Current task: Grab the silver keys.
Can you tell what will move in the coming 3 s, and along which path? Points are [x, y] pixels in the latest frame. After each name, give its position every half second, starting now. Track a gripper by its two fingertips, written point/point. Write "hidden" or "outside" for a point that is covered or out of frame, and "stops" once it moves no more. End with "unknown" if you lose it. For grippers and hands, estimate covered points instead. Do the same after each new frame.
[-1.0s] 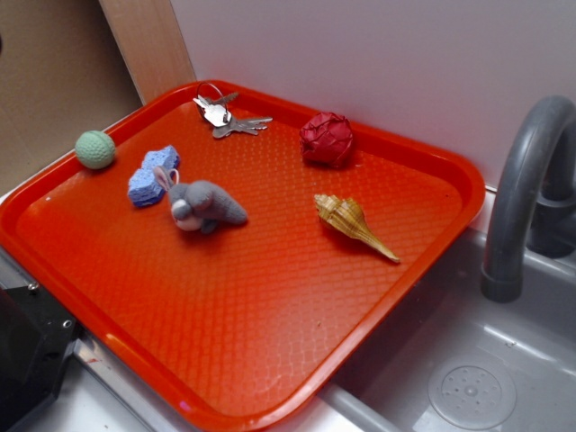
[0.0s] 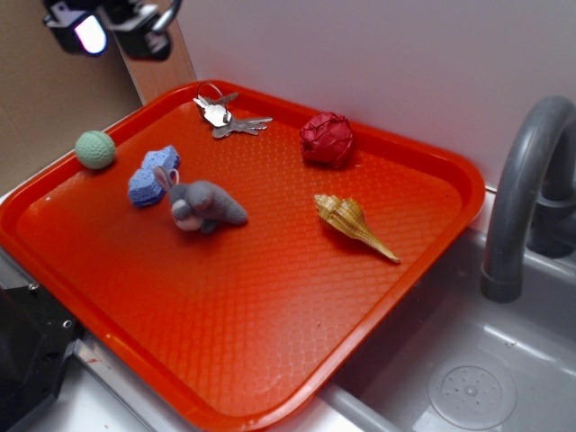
robot's right gripper: [95, 48]/[145, 52] [143, 44]/[198, 16] [136, 70]/[185, 36] [157, 94]/[205, 64] [176, 110]/[223, 84] [195, 113]/[221, 99] [186, 103]/[200, 98]

